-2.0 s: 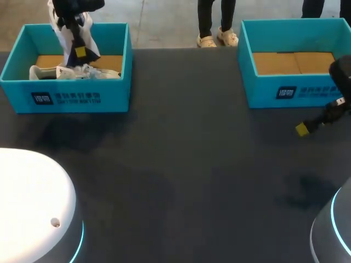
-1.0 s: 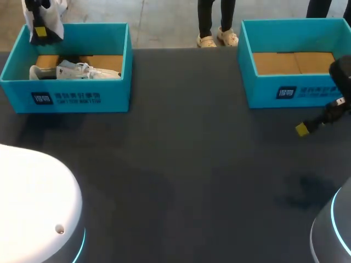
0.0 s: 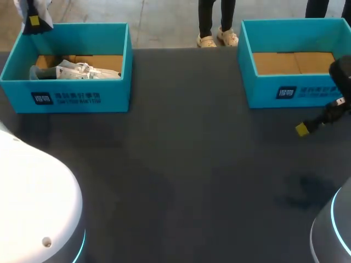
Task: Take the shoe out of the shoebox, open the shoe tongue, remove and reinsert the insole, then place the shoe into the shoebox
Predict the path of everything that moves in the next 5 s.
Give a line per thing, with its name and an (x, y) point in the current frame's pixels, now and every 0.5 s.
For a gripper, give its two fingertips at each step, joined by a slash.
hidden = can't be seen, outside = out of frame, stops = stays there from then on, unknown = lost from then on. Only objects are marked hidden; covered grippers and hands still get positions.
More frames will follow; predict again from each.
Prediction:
beige and white sneaker: (35, 9) (36, 8) (42, 7) (54, 8) (63, 9) (64, 11) (66, 14) (66, 17) (66, 21) (70, 27) (71, 30)
robot's left gripper: (34, 21)/(35, 23) (35, 20)/(35, 22) (30, 16)/(28, 18) (26, 16)/(22, 18) (21, 15)/(16, 15) (19, 15)/(14, 15) (19, 16)/(14, 16) (21, 19)/(16, 18) (22, 23)/(17, 23) (25, 27)/(20, 27) (29, 31)/(24, 31)

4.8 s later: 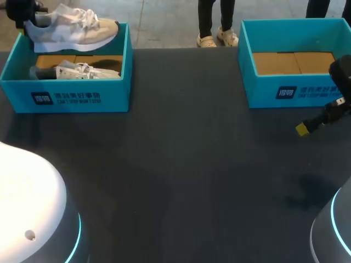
beige and white sneaker: (71, 31) (70, 28) (71, 30) (72, 33) (75, 36) (77, 41) (78, 44) (78, 43) (77, 43) (75, 41) (72, 40)
robot's left gripper: (30, 34)/(25, 34) (30, 31)/(24, 31) (30, 32)/(25, 32) (32, 35)/(27, 35) (34, 38)/(29, 38) (37, 42)/(32, 42) (43, 49)/(38, 49) (46, 54)/(42, 54) (43, 50)/(38, 50) (36, 42)/(31, 43) (33, 45)/(28, 45)

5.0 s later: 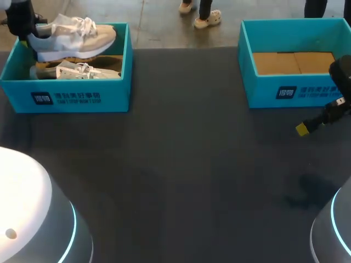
beige and white sneaker: (72, 40) (75, 48) (78, 51) (80, 55) stops
robot's left gripper: (33, 45)/(28, 45) (37, 52)/(32, 52) (39, 54)/(34, 54) (43, 57)/(38, 57) (45, 59)/(38, 59) (48, 52)/(34, 52) (45, 41)/(31, 41) (39, 37)/(26, 37) (35, 38)/(23, 38) (35, 39)/(23, 38) (35, 41)/(22, 40)

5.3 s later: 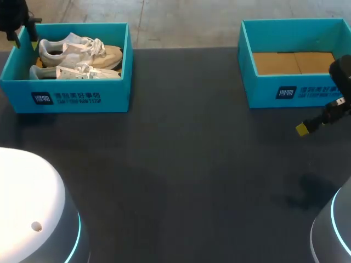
white sneaker with black logo: (76, 79) (76, 79) (76, 79) (76, 79) (76, 79) (76, 79) (77, 78) (74, 72) (68, 59) (62, 47) (60, 44)
robot's left gripper: (33, 48)/(19, 47) (36, 61)/(20, 60) (40, 70)/(22, 69) (44, 77)/(25, 75) (46, 82)/(28, 81) (45, 85)/(31, 84) (40, 85)/(34, 84) (35, 79)/(30, 78) (29, 66)/(24, 65) (20, 50)/(15, 49) (16, 42)/(11, 41)

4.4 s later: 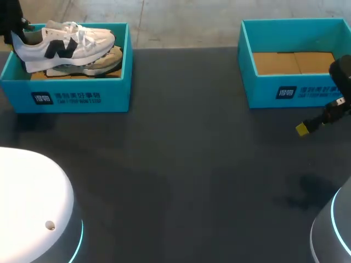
white sneaker with black logo: (63, 47) (60, 44) (58, 42) (63, 47) (69, 53) (84, 58) (102, 65) (106, 66) (106, 66) (109, 67) (121, 75)
robot's left gripper: (21, 52)/(16, 51) (16, 42)/(11, 41) (15, 43)/(9, 42) (14, 45)/(9, 44) (23, 52)/(18, 50) (36, 57)/(31, 55) (55, 62)/(50, 60) (57, 62)/(52, 60) (57, 62)/(52, 60) (61, 70)/(57, 68) (72, 75)/(67, 73)

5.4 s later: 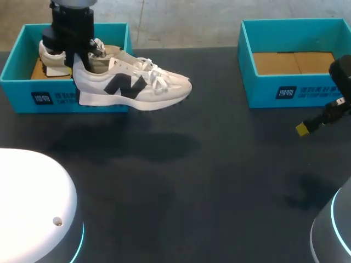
white sneaker with black logo: (131, 83) (145, 92) (151, 96) (156, 99) (158, 101) (167, 109) (176, 118) (179, 133) (182, 146) (182, 152) (182, 156)
robot's left gripper: (80, 80)/(75, 77) (94, 88)/(89, 85) (102, 94)/(97, 92) (105, 96)/(100, 94) (106, 97)/(101, 94) (116, 105)/(110, 103) (122, 113)/(117, 110) (126, 126)/(121, 124) (131, 141)/(126, 139) (132, 149)/(127, 147) (134, 151)/(129, 149)

